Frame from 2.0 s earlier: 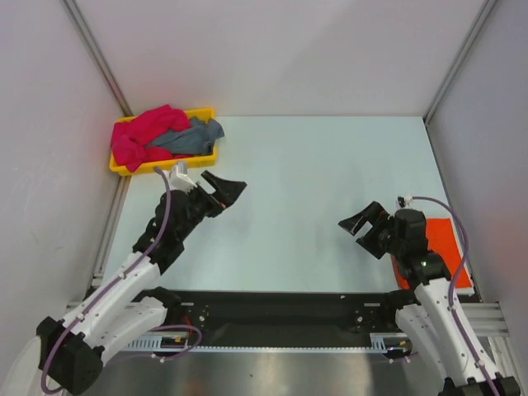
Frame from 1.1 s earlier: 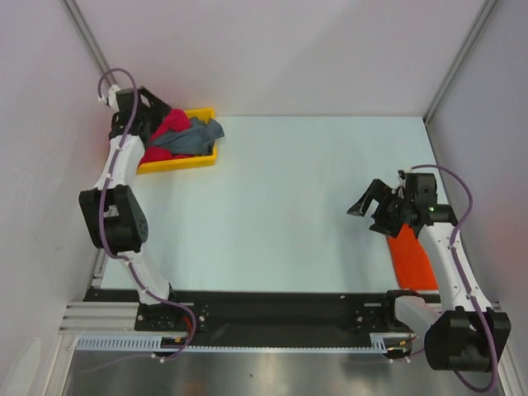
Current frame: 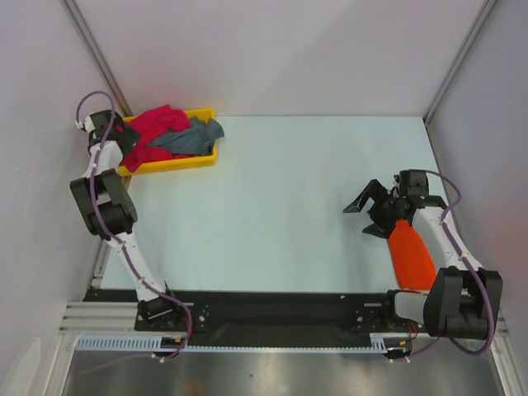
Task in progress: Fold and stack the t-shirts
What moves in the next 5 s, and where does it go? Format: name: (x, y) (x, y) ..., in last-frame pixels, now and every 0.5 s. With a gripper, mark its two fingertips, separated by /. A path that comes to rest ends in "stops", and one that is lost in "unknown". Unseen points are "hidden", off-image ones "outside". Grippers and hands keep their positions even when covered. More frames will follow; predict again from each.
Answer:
red t-shirt: (148, 136) (152, 137) (149, 131) (199, 176) (262, 236) (262, 236) (262, 236) (266, 231) (271, 221) (257, 203) (266, 227)
robot's left gripper: (123, 158)/(136, 140) (149, 149)/(149, 149) (143, 111)/(143, 111) (224, 116)/(224, 116) (223, 217)/(243, 213) (206, 253)/(228, 242) (205, 262)/(219, 246) (207, 257)/(213, 251) (200, 206)/(200, 206) (157, 151)/(157, 151) (129, 154)/(129, 154)
robot's right gripper: (345, 211)/(363, 229) (343, 208)/(360, 226) (329, 205)/(347, 219) (325, 203)/(345, 215) (324, 235)/(346, 244) (322, 270)/(344, 278) (320, 266)/(340, 274) (319, 264)/(334, 270) (328, 228)/(328, 228) (361, 181)/(361, 181) (388, 183)/(388, 183)

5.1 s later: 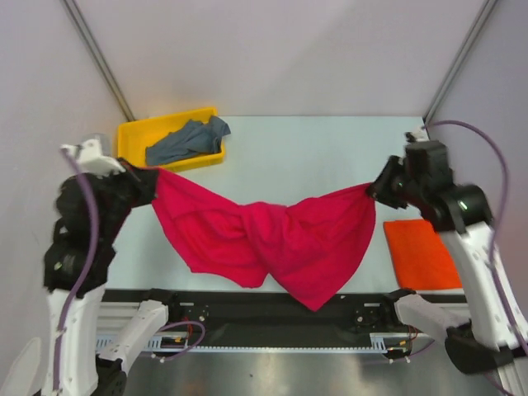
red t-shirt: (272, 238) (268, 249) (268, 249) (268, 249) (263, 237) (258, 224) (256, 217) (260, 215) (271, 219) (280, 222) (282, 222)
robot's left gripper: (156, 168)/(156, 168) (195, 198)/(195, 198) (199, 207)/(199, 207) (199, 208)/(199, 208) (192, 200)/(192, 200) (161, 164)/(161, 164) (109, 168)/(109, 168) (176, 141)/(176, 141) (183, 155)/(183, 155) (196, 205)/(196, 205) (197, 212)/(197, 212)
robot's right gripper: (368, 190)/(370, 191) (317, 231)/(339, 232) (305, 305)/(321, 300) (303, 305)/(312, 301) (334, 226)/(334, 226) (395, 185)/(395, 185) (408, 178)/(408, 178) (374, 154)/(377, 155) (353, 164)/(370, 172) (321, 269)/(337, 273) (311, 267)/(322, 271)

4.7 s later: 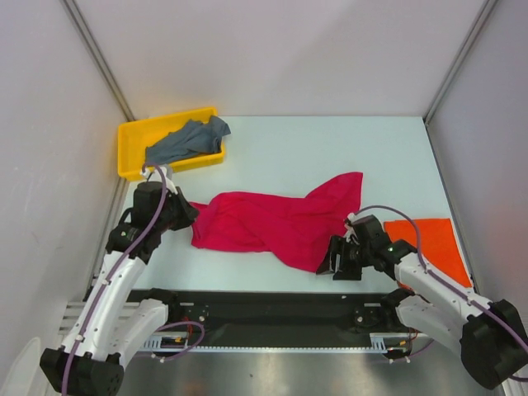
robot's left gripper: (197, 211)/(197, 211) (196, 210)/(196, 210) (194, 209)/(194, 209) (196, 213)/(196, 213) (199, 216)/(199, 216) (199, 216)/(199, 216) (200, 217)/(200, 217) (214, 236)/(214, 236) (200, 264)/(221, 249) (192, 265)/(206, 252) (201, 270)/(208, 263)
robot's right gripper: (317, 272)/(333, 277) (311, 269)/(316, 270) (305, 217)/(314, 222) (311, 247)/(320, 251) (307, 251)/(314, 254) (305, 250)/(312, 253) (306, 248)/(306, 248) (319, 247)/(319, 247) (326, 257)/(326, 257) stops

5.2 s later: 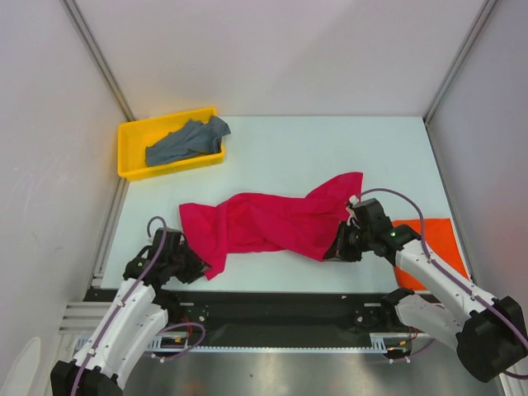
red t-shirt: (273, 223) (266, 217) (245, 222) (247, 259) (266, 245) (272, 215) (272, 215) (273, 221) (273, 225) stops
robot's left gripper: (205, 272)/(209, 267) (191, 208)/(191, 208) (118, 137)/(118, 137) outside (214, 110)/(214, 110) (219, 129)/(219, 129) (208, 135)/(208, 135) (204, 170)/(204, 170) (194, 179)/(194, 179) (194, 193)/(194, 193) (178, 206)/(193, 197)
robot's right gripper: (325, 258)/(325, 258) (328, 220)/(328, 220) (368, 159)/(368, 159) (431, 192)/(431, 192) (359, 159)/(359, 159) (357, 173)/(357, 173) (367, 168)/(367, 168) (362, 180)/(362, 180) (373, 189)/(373, 189) (374, 199)/(374, 199) (370, 202)/(385, 210)

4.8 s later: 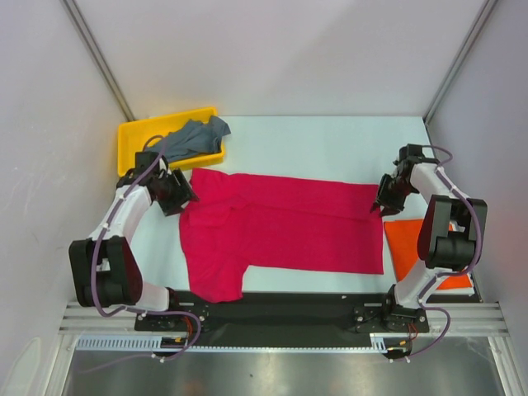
robot's left gripper: (184, 209)/(198, 200) (185, 184)/(191, 180) (191, 188)/(199, 183) (189, 196)/(195, 192) (183, 217)/(195, 209) (187, 219)/(200, 212) (192, 216)/(201, 212) (197, 214)/(197, 214) (197, 217)/(197, 217) (197, 218)/(197, 218) (195, 205)/(195, 205)
robot's right gripper: (372, 211)/(380, 215) (370, 171)/(383, 179) (369, 178)/(381, 185) (364, 191)/(379, 200) (357, 199)/(372, 209) (357, 198)/(371, 207) (356, 198)/(369, 207) (363, 212)/(367, 217) (364, 215)/(369, 220) (369, 217)/(374, 222) (371, 219)/(375, 223)

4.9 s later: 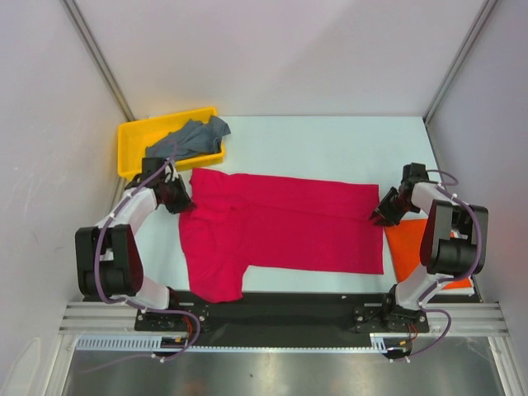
robot's left gripper: (195, 207)/(195, 207) (193, 193)/(193, 193) (193, 155)/(193, 155) (198, 153)/(198, 153) (193, 166)/(193, 166) (194, 183)/(194, 183) (193, 190)/(193, 190) (192, 193)/(192, 193) (193, 195)/(193, 195) (192, 196)/(192, 196) (193, 201)/(193, 201)
robot's right gripper: (371, 219)/(376, 223) (374, 209)/(374, 209) (374, 175)/(374, 175) (373, 152)/(373, 152) (374, 175)/(374, 175) (370, 189)/(370, 189) (375, 192)/(375, 192) (373, 204)/(373, 204) (373, 210)/(373, 210) (374, 210)/(374, 210) (376, 213)/(376, 213)

